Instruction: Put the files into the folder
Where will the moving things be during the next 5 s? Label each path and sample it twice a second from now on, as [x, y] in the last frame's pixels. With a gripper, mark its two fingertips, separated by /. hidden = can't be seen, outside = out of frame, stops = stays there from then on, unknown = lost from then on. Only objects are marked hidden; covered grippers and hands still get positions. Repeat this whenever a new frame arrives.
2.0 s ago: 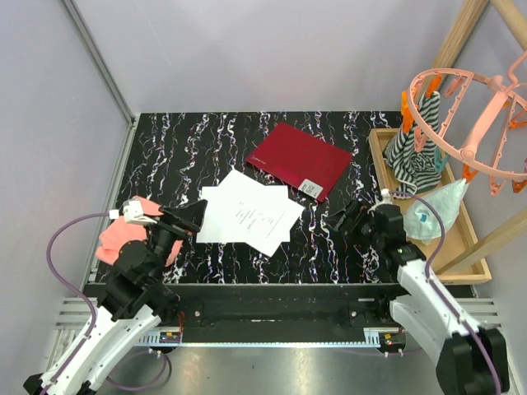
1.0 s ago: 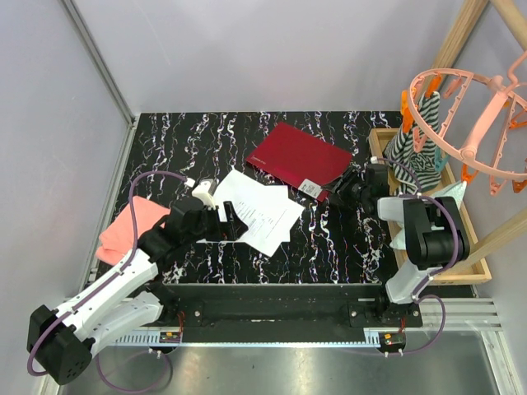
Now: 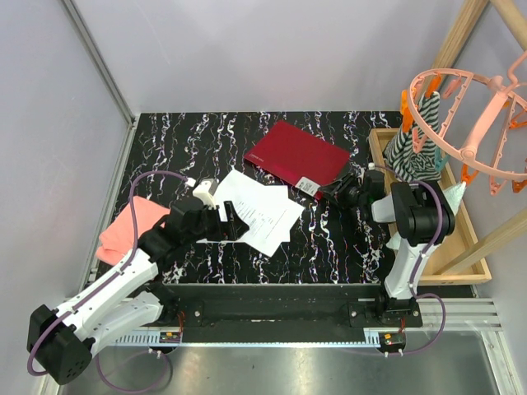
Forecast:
red folder: [297, 159] [291, 152] [279, 150] [276, 151] [282, 151] [291, 153] [295, 155] [293, 158] [286, 164] [288, 167] [295, 160]
white paper sheets: [248, 214] [248, 214] [248, 214] [248, 214] [248, 214] [248, 214] [248, 214] [248, 214] [249, 215] [242, 216] [236, 216]
robot's left gripper: [227, 226]/[248, 226] [225, 227]/[246, 225] [197, 221]/[217, 208] [208, 185]/[224, 166] [242, 151]/[256, 126] [241, 154]/[260, 135] [231, 148]/[248, 130] [249, 154]/[252, 152] [235, 172]/[236, 172] [239, 158]/[239, 158] [262, 141]/[262, 141]
robot's right gripper: [320, 188]/[322, 192] [315, 180]/[315, 180] [294, 185]/[294, 185] [287, 184]/[287, 184] [282, 186]/[282, 186] [287, 184]/[287, 184] [286, 187]/[286, 187] [284, 194]/[296, 186] [284, 186]/[310, 179] [297, 176]/[315, 177] [297, 177]/[314, 179]

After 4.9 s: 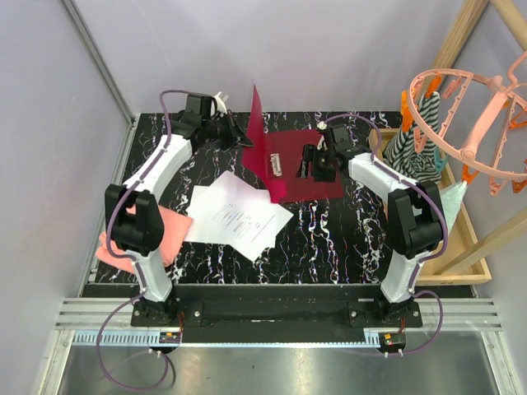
red folder: [291, 160] [309, 160] [298, 156] [296, 157] [294, 161] stops
robot's left gripper: [254, 144]/[254, 144] [273, 142]/[273, 142] [249, 150]/[252, 148] [226, 156]/[247, 152] [239, 121]/[253, 116] [266, 163]/[274, 160] [254, 159]/[260, 155] [270, 149]/[276, 145] [284, 167]/[288, 165] stops
robot's right gripper: [297, 177]/[314, 179] [299, 174]/[316, 177] [297, 173]/[313, 176] [293, 172]/[304, 175] [279, 165]/[284, 168] [291, 175]/[298, 180] [312, 182]/[319, 188] [309, 173]/[315, 178] [305, 166]/[307, 168] stops

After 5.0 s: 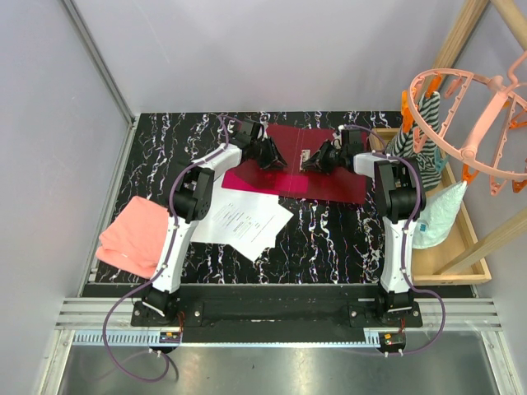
robot's left gripper: [282, 167]/[286, 165] [282, 168]/[287, 166] [290, 175]/[293, 173] [289, 176]/[292, 174] [289, 176]/[292, 174] [289, 176]/[292, 174] [289, 177]/[291, 176] [290, 176]/[293, 175] [294, 178]/[294, 178] [291, 179]/[291, 179] [289, 178]/[292, 176]
robot's right gripper: [302, 166]/[303, 167] [301, 168]/[301, 168] [300, 170]/[301, 171] [299, 171]/[301, 172] [300, 170]/[301, 171] [302, 170]/[302, 170] [303, 172]/[303, 172] [306, 174]/[306, 174] [306, 174]/[306, 174] [307, 174]/[307, 174] [313, 177]/[313, 177]

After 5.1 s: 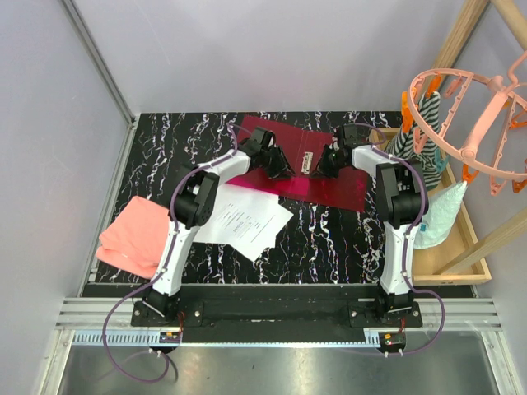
red folder: [298, 164] [298, 164] [298, 164] [298, 163] [297, 168] [298, 172] [299, 174] [300, 177] [301, 181] [304, 183] [299, 185]
robot's left gripper: [291, 178]/[295, 175] [296, 180]/[298, 179] [296, 180]/[297, 179] [297, 178]/[300, 177] [289, 183]/[293, 180] [290, 183]/[290, 183] [295, 186]/[297, 185] [299, 189]/[299, 189] [300, 191]/[300, 191] [303, 190]/[304, 190] [297, 195]/[299, 194]
robot's right gripper: [311, 177]/[311, 177] [303, 170]/[305, 171] [302, 172]/[304, 173] [302, 171]/[302, 171] [298, 178]/[298, 178] [300, 182]/[300, 182] [303, 187]/[303, 187] [305, 190]/[305, 190] [309, 192]/[309, 192] [312, 193]/[312, 193] [303, 194]/[303, 194]

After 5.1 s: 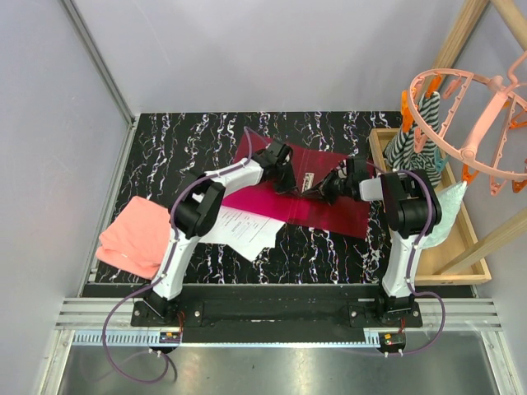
red folder: [298, 185] [300, 187] [300, 187] [302, 190] [298, 189] [298, 189] [298, 189] [298, 189] [300, 189] [300, 179] [298, 172]
robot's left gripper: [297, 195]/[299, 195] [299, 198]/[299, 198] [297, 198]/[297, 198] [298, 199]/[298, 199] [296, 195]/[299, 195] [275, 177]/[291, 174] [241, 189]/[259, 185] [213, 195]/[235, 188] [226, 199]/[236, 195] [235, 176]/[235, 176] [235, 148]/[235, 148]
robot's right gripper: [303, 195]/[303, 195] [308, 201]/[308, 201] [309, 201]/[309, 201] [313, 200]/[313, 200] [317, 187]/[317, 187] [297, 182]/[308, 191] [285, 156]/[298, 163] [298, 165]/[315, 171] [313, 193]/[330, 200] [308, 193]/[325, 200] [303, 202]/[321, 208]

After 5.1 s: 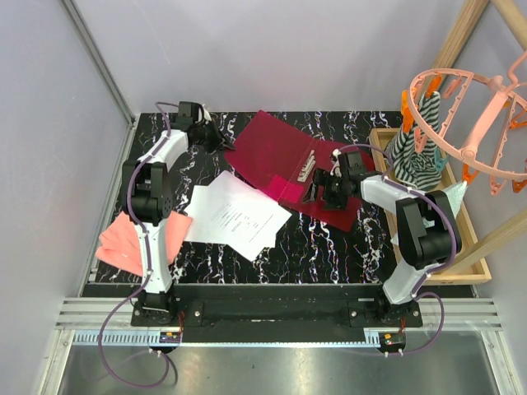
robot's left gripper: [235, 148]/[235, 148] [227, 163]/[227, 163] [224, 158]/[229, 154] [199, 156]/[215, 146] [232, 225]/[247, 224] [232, 237]/[243, 235] [232, 237]/[243, 234] [229, 241]/[240, 238] [227, 244]/[237, 241] [225, 246]/[236, 243] [209, 206]/[234, 201]
robot's right gripper: [304, 201]/[323, 207] [309, 177]/[329, 182] [308, 158]/[328, 163] [281, 207]/[304, 211] [254, 252]/[268, 258] [254, 245]/[264, 251] [252, 245]/[265, 254] [243, 241]/[257, 250] [239, 235]/[254, 242] [245, 232]/[258, 236] [246, 227]/[246, 227]

